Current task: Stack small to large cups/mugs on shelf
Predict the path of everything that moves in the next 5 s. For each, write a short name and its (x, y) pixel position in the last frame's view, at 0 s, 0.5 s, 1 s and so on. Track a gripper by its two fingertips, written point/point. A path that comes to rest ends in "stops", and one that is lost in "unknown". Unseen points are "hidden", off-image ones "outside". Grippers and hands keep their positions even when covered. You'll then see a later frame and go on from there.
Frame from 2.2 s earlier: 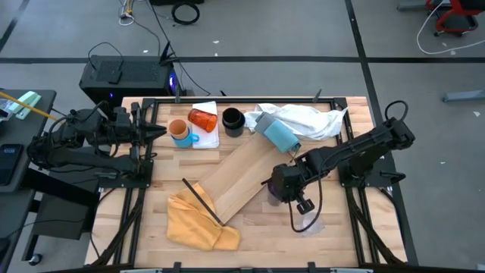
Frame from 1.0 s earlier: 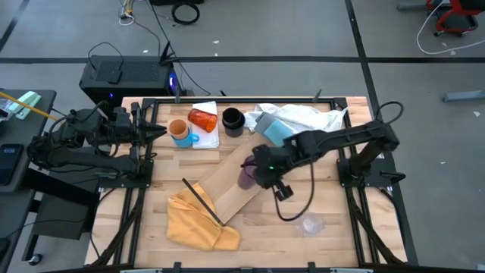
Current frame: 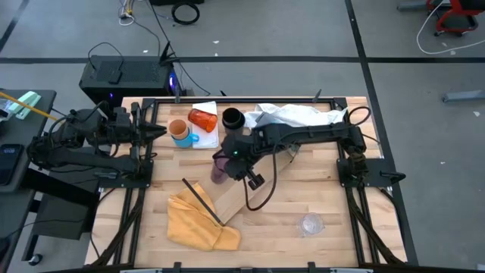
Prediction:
purple translucent cup: (221, 168) (213, 156) (213, 161) (215, 169) (215, 172) (215, 175) stops
robot's right gripper: (230, 174)/(230, 174) (221, 160)/(221, 160) (221, 170)/(221, 170) (223, 177)/(223, 177) (223, 182)/(223, 182) (224, 182)/(223, 181) (223, 183)/(221, 180) (219, 185)/(215, 180) (219, 186)/(215, 181) (217, 186)/(213, 182) (218, 177)/(214, 172)

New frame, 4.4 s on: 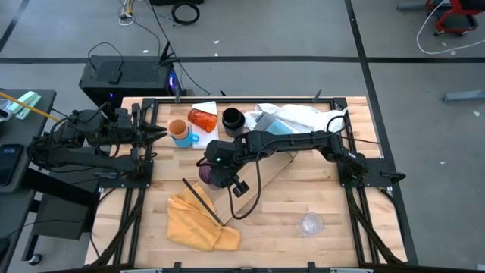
robot's right gripper: (217, 186)/(213, 182) (218, 181)/(214, 176) (221, 152)/(221, 151) (225, 158)/(225, 158) (223, 161)/(223, 161) (221, 166)/(221, 166) (220, 167)/(220, 167) (221, 169)/(221, 169) (223, 172)/(223, 172) stops

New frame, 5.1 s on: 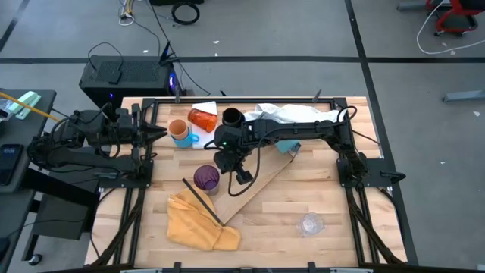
robot's left gripper: (169, 130)/(169, 134) (169, 130)/(169, 134) (169, 130)/(169, 133) (177, 132)/(177, 135) (179, 134)/(179, 137) (179, 131)/(180, 135) (183, 126)/(185, 131) (174, 129)/(178, 132) (181, 131)/(185, 138) (184, 120)/(189, 128) (182, 126)/(187, 133)
robot's right gripper: (222, 173)/(222, 173) (230, 156)/(230, 156) (250, 133)/(250, 133) (267, 138)/(267, 138) (279, 147)/(279, 147) (279, 146)/(279, 144) (277, 144)/(276, 143) stops

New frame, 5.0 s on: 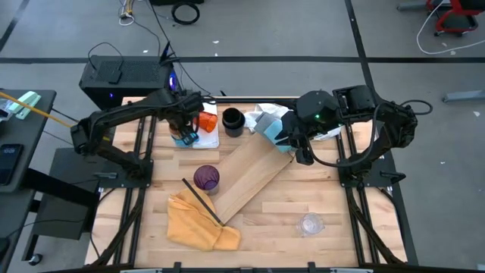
small orange cup: (179, 130) (179, 130) (179, 130) (179, 130) (179, 130) (179, 130) (178, 130) (178, 130) (177, 130) (177, 127) (183, 114)
robot's left gripper: (182, 126)/(187, 133) (183, 127)/(188, 133) (185, 130)/(190, 136) (186, 131)/(190, 136) (187, 131)/(191, 136) (187, 131)/(190, 135) (184, 130)/(189, 136) (185, 132)/(188, 137) (181, 137)/(181, 137) (182, 135)/(182, 135) (192, 121)/(192, 122)

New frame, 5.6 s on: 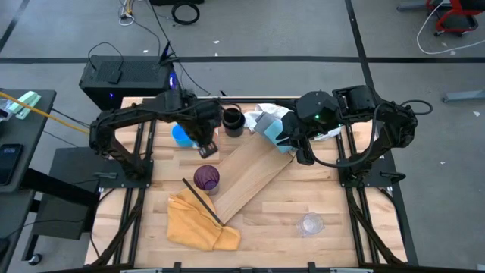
small orange cup: hidden hidden (221, 143) (224, 153) (226, 157) (227, 158) (227, 160) (227, 162) (227, 165) stops
robot's left gripper: (210, 143)/(210, 143) (228, 150)/(229, 151) (230, 151)/(230, 151) (231, 163)/(231, 163) (231, 165)/(231, 165) (232, 166)/(232, 167) (232, 170)/(232, 170) (232, 171)/(232, 171) (232, 173)/(232, 174) stops

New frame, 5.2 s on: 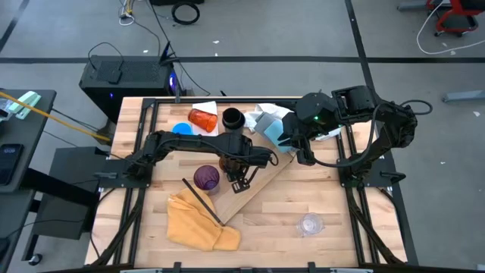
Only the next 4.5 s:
robot's left gripper: (231, 172)/(233, 177) (231, 171)/(234, 178) (230, 165)/(233, 171) (230, 165)/(232, 171) (248, 129)/(251, 135) (249, 90)/(251, 97) (238, 145)/(234, 151) (191, 127)/(188, 132) (172, 106)/(173, 109) (169, 117)/(169, 119)

